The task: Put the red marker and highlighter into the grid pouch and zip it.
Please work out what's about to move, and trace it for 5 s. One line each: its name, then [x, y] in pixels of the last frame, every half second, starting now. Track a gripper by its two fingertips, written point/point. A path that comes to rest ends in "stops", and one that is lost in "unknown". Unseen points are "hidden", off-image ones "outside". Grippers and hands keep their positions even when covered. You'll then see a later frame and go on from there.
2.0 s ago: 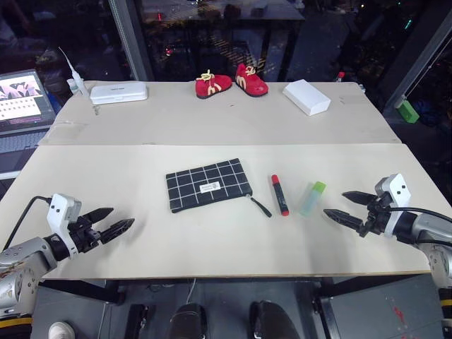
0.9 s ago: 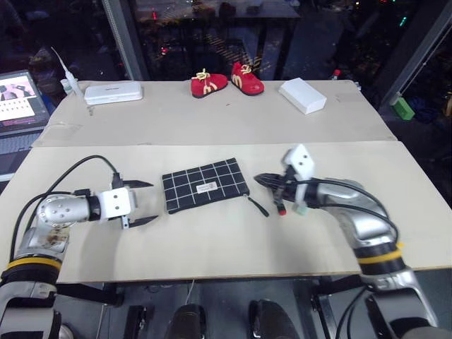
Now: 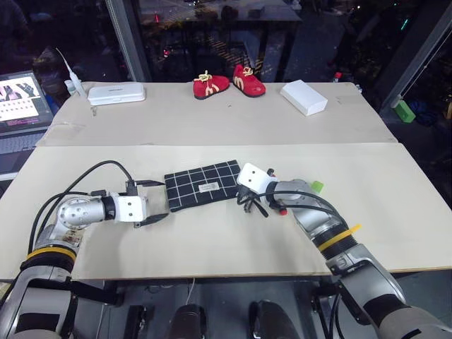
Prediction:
black grid pouch: [208, 185] [208, 185] [208, 185] [209, 179] [209, 172] [206, 164] [207, 162] [208, 165] [208, 166] [212, 166] [215, 165]
left gripper: [166, 184]/[169, 213] [178, 182]/[184, 210] [191, 182]/[195, 209] [191, 194]/[192, 198] [192, 187]/[193, 190] [191, 178]/[193, 182] [190, 177]/[192, 180] [192, 176]/[194, 179] [193, 175]/[195, 179] [195, 177]/[197, 180] [197, 179]/[199, 182]
right gripper: [237, 193]/[236, 195] [239, 193]/[237, 195] [241, 194]/[239, 196] [244, 184]/[240, 188] [253, 156]/[240, 166] [250, 176]/[240, 184] [242, 177]/[239, 179] [221, 180]/[219, 182] [201, 178]/[198, 180] [248, 176]/[240, 180] [295, 173]/[282, 179]

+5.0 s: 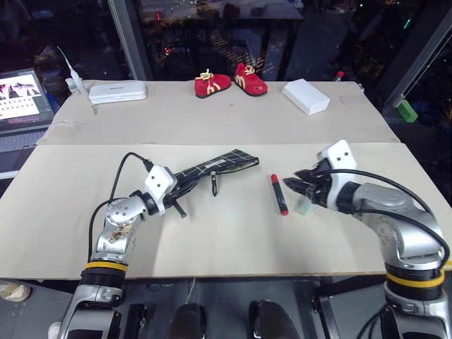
black grid pouch: [215, 165] [216, 165] [215, 164] [213, 163] [213, 163] [211, 162] [214, 164] [218, 166] [221, 169] [218, 177] [220, 173]
green highlighter: [312, 198] [312, 198] [312, 198] [309, 197] [305, 194] [300, 165] [277, 160] [262, 168] [247, 174] [227, 184] [230, 176]
left gripper: [197, 179]/[199, 182] [198, 177]/[201, 181] [198, 176]/[200, 179] [197, 176]/[199, 179] [196, 176]/[198, 179] [196, 174]/[198, 178] [197, 176]/[199, 180] [199, 178]/[201, 182] [204, 180]/[206, 184] [205, 186]/[207, 190] [203, 182]/[205, 186]
right gripper: [295, 173]/[282, 179] [311, 181]/[309, 195] [318, 189]/[306, 194] [313, 192]/[301, 196] [309, 196]/[297, 198] [304, 169]/[295, 172] [284, 163]/[275, 169] [269, 168]/[263, 176] [252, 173]/[249, 181] [223, 182]/[220, 191] [241, 159]/[237, 181]

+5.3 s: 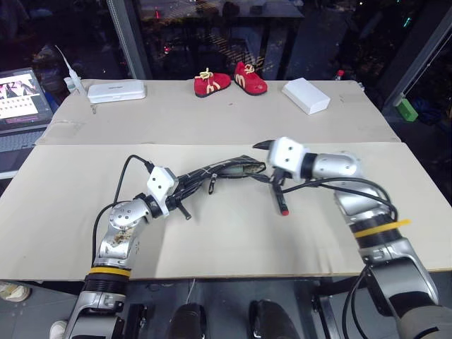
red and black marker: [280, 195] [280, 195] [288, 193] [285, 191] [274, 177] [261, 168] [243, 172] hidden hidden hidden hidden
right gripper: [252, 146]/[246, 174] [275, 171]/[263, 185] [283, 182]/[271, 193] [283, 184]/[275, 190] [274, 172]/[269, 178] [259, 164]/[257, 171] [235, 169]/[233, 176] [236, 158]/[232, 172] [249, 169]/[240, 185] [233, 188]/[224, 200] [225, 184]/[220, 191]

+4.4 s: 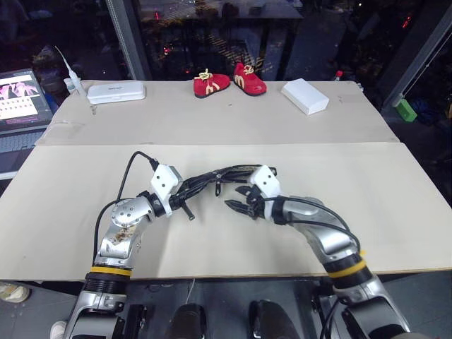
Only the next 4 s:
black grid pouch: [228, 175] [227, 174] [226, 173] [230, 171] [230, 172] [229, 176] [236, 193] [242, 208] [240, 208]
left gripper: [207, 179]/[209, 182] [206, 179]/[208, 182] [206, 179]/[208, 182] [210, 180]/[212, 183] [209, 178]/[211, 182] [206, 180]/[208, 184] [211, 194]/[214, 204] [196, 199]/[204, 214] [141, 196]/[158, 202]
right gripper: [235, 189]/[225, 201] [227, 185]/[220, 192] [218, 181]/[216, 184] [260, 179]/[257, 182] [289, 176]/[283, 183] [297, 182]/[286, 194] [306, 195]/[297, 209] [312, 199]/[303, 212] [327, 196]/[315, 206]

